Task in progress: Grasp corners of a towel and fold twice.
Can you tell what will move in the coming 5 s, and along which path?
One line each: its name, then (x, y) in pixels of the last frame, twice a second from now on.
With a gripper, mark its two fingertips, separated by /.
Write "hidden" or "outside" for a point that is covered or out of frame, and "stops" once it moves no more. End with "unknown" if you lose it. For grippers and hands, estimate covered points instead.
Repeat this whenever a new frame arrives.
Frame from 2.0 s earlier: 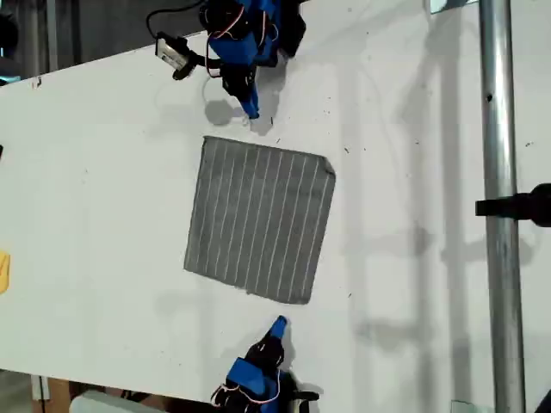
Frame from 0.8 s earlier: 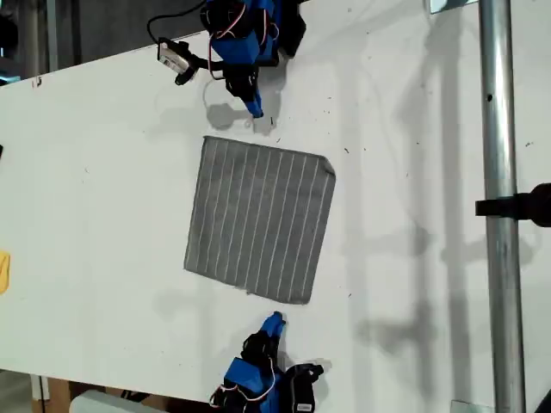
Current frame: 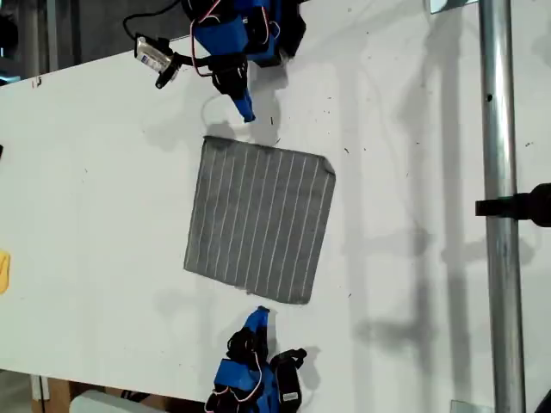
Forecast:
robot's left gripper: (264, 309)/(264, 309) (258, 316)/(258, 316) (259, 328)/(259, 322) (260, 327)/(260, 320) (260, 328)/(260, 320) (271, 310)/(275, 291) (285, 300)/(290, 282) (292, 296)/(296, 283) (297, 289)/(298, 289) (305, 300)/(306, 299) (255, 286)/(255, 285)
robot's right gripper: (248, 120)/(248, 120) (267, 148)/(267, 148) (301, 155)/(292, 132) (310, 161)/(301, 139) (316, 179)/(315, 176) (316, 182)/(316, 181) (316, 182)/(316, 181) (317, 182)/(317, 182) (319, 183)/(319, 182) (335, 190)/(335, 189) (273, 166)/(273, 165)

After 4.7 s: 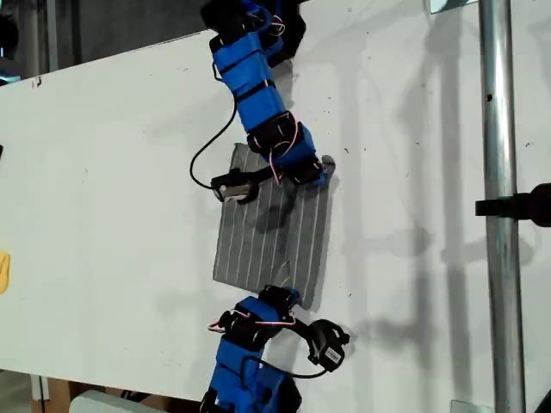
gray striped towel: (271, 223) (255, 220) (240, 217) (235, 216) (236, 217) (236, 217) (236, 217) (236, 217) (238, 206) (243, 187) (260, 180)
robot's left gripper: (292, 296)/(292, 296) (237, 284)/(237, 283) (206, 276)/(206, 275) (228, 278)/(228, 278) (230, 291)/(233, 276) (228, 315)/(228, 306) (251, 317)/(250, 315) (256, 313)/(256, 310) stops
robot's right gripper: (317, 178)/(317, 178) (253, 168)/(252, 167) (208, 164)/(208, 163) (247, 168)/(247, 167) (245, 152)/(239, 131) (246, 100)/(250, 71) (259, 97)/(269, 65) (250, 132)/(260, 102) (241, 162)/(250, 141) (239, 134)/(239, 133) (245, 157)/(245, 156)

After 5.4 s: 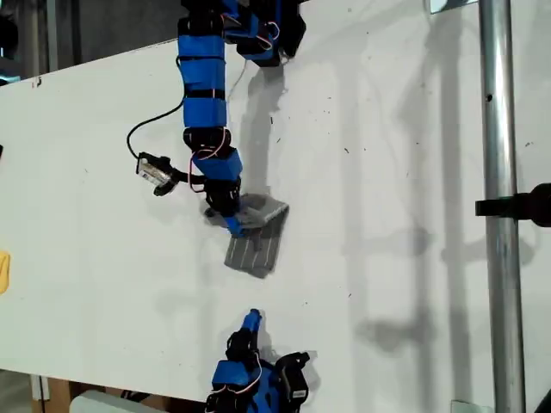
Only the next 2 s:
robot's right gripper: (236, 227)/(239, 218) (199, 197)/(205, 196) (208, 191)/(213, 189) (244, 129)/(244, 129) (249, 112)/(254, 106)

